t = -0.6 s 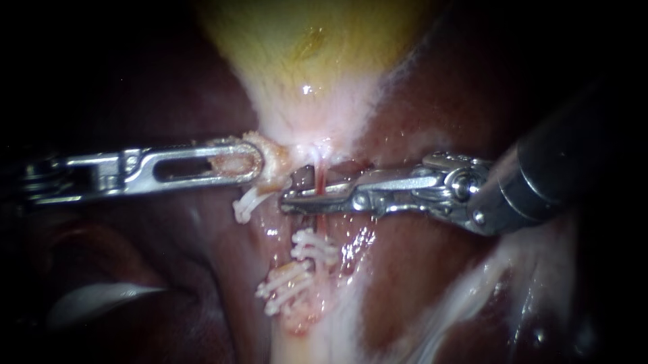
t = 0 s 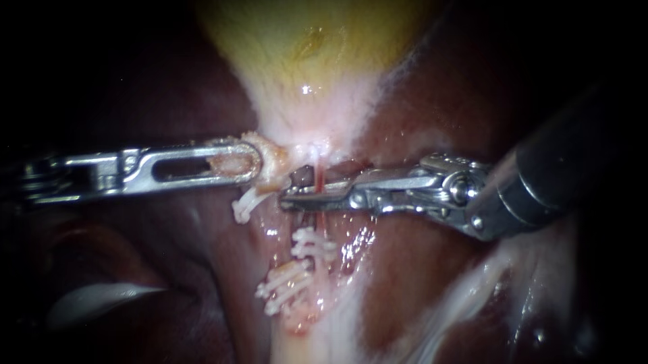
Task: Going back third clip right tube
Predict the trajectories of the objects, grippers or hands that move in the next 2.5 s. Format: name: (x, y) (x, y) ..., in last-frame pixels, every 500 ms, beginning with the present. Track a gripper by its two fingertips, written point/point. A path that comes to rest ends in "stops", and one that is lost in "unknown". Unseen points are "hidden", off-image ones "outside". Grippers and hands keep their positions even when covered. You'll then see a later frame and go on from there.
right gripper: (285, 193)/(279, 204) (290, 184)/(287, 212) (313, 178)/(311, 221) (362, 175)/(360, 232) (394, 173)/(393, 239) (399, 174)/(399, 241)

